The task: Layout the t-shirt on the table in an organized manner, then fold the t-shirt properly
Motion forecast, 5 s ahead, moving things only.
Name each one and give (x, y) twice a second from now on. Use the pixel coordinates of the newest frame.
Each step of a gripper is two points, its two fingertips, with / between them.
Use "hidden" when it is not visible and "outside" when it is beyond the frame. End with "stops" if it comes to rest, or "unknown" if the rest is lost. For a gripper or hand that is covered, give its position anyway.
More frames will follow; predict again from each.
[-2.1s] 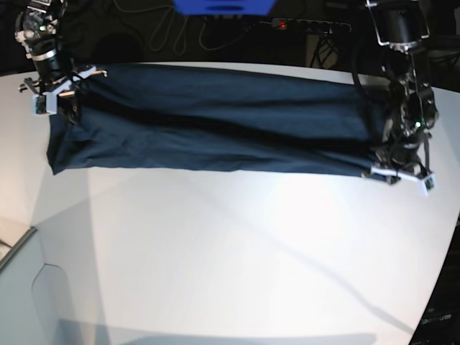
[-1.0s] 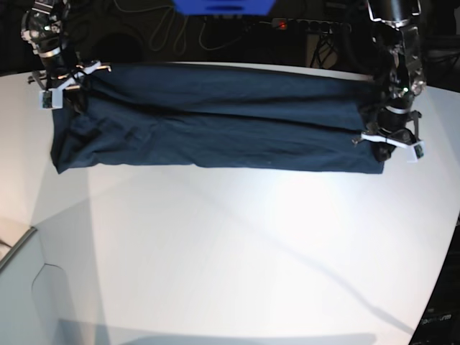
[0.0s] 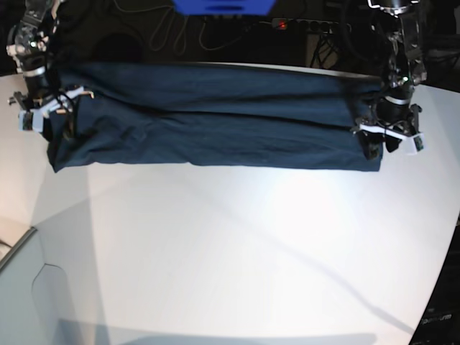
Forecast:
dark blue t-shirt: (210, 117) (210, 117) (209, 116) (209, 116) (206, 119) (202, 125) (202, 125) (202, 125) (199, 125) (178, 127) (169, 127)
robot's left gripper: (389, 150)/(371, 157) (389, 149)/(372, 156) (397, 151)/(380, 159) (409, 144)/(381, 155) (403, 137)/(376, 149) (389, 126)/(363, 139) (385, 122)/(359, 135) (379, 125)/(367, 131) (368, 130)/(366, 131) (285, 148)/(282, 148) (217, 140)/(214, 139)
robot's right gripper: (72, 137)/(53, 137) (84, 160)/(67, 160) (77, 150)/(60, 150) (72, 142)/(52, 143) (102, 119)/(85, 119) (105, 133)/(87, 132) stops

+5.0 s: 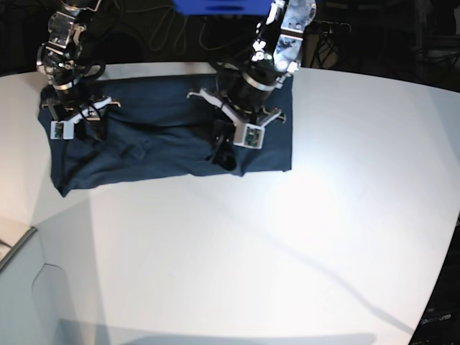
dark blue t-shirt: (169, 127) (166, 127) (162, 127) (162, 127) (162, 127) (163, 127) (163, 127) (165, 127) (175, 129) (186, 130) (199, 132)
robot's left gripper: (217, 140)/(214, 139) (195, 144)/(192, 143) (182, 148)/(179, 147) (175, 158)/(152, 145) (239, 149)/(217, 141) (219, 144)/(198, 136) (217, 148)/(196, 139) (290, 173)/(267, 167) (343, 140)/(324, 144) (308, 144)/(288, 145) (308, 144)/(289, 145)
robot's right gripper: (105, 133)/(88, 132) (105, 133)/(88, 132) (105, 133)/(88, 133) (105, 133)/(88, 133) (105, 134)/(87, 133) (78, 149)/(54, 145) (71, 147)/(50, 143) (76, 143)/(68, 142) (72, 141)/(69, 141) (113, 157)/(109, 158) (198, 144)/(195, 146)

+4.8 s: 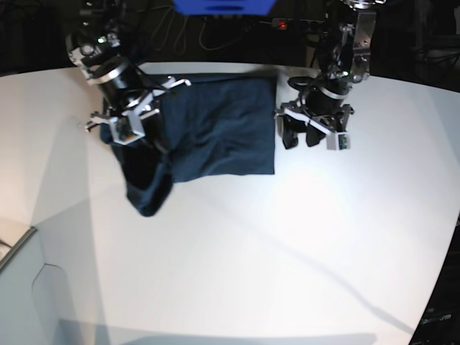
dark blue t-shirt: (193, 132) (208, 132) (217, 131) stops
robot's left gripper: (308, 144)/(289, 145) (307, 143)/(288, 144) (307, 141)/(288, 143) (322, 140)/(302, 141) (358, 129)/(341, 133) (377, 133)/(361, 139) (376, 134)/(360, 140) (377, 130)/(361, 136) (370, 133)/(348, 141) (308, 140)/(278, 143) (273, 123)/(244, 123)
robot's right gripper: (166, 149)/(163, 150) (224, 141)/(221, 143) (246, 140)/(244, 142) (260, 129)/(242, 144) (215, 134)/(191, 149) (248, 80)/(228, 97) (255, 58)/(239, 80) (249, 96)/(232, 117) (190, 130)/(169, 143) (172, 128)/(150, 141) (172, 130)/(149, 144)

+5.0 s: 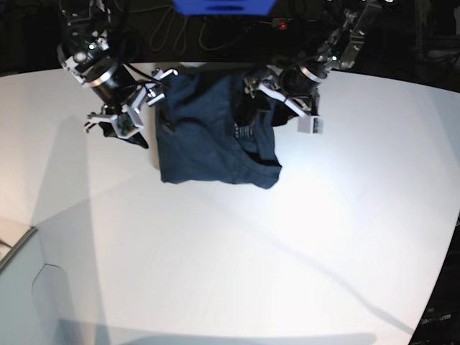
dark blue t-shirt: (218, 127) (215, 132) (197, 140) (174, 143) (161, 139) (157, 138) (158, 138) (158, 135) stops
robot's left gripper: (273, 123)/(244, 123) (262, 134)/(259, 134) (239, 165)/(236, 163) (187, 180)/(185, 177) (170, 182)/(168, 176) (176, 235)/(163, 198) (326, 236)/(293, 224) (379, 176)/(347, 174) (383, 162)/(349, 157) (368, 122)/(340, 116) (347, 61)/(347, 61)
robot's right gripper: (172, 130)/(149, 144) (160, 134)/(137, 146) (104, 145)/(81, 152) (88, 144)/(65, 148) (85, 141)/(61, 144) (87, 143)/(64, 146) (126, 148)/(125, 148) (129, 127)/(128, 127) (138, 110)/(137, 110) (111, 119)/(109, 119) (96, 46)/(95, 46)

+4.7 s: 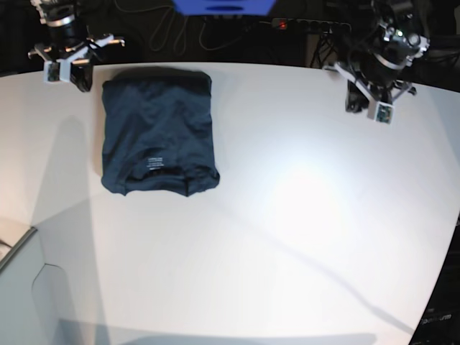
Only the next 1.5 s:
robot's left gripper: (355, 107)/(352, 106) (332, 17)/(332, 17) outside (322, 1)/(322, 1)
robot's right gripper: (88, 88)/(87, 88) (118, 21)/(117, 21) outside (139, 2)/(138, 2)

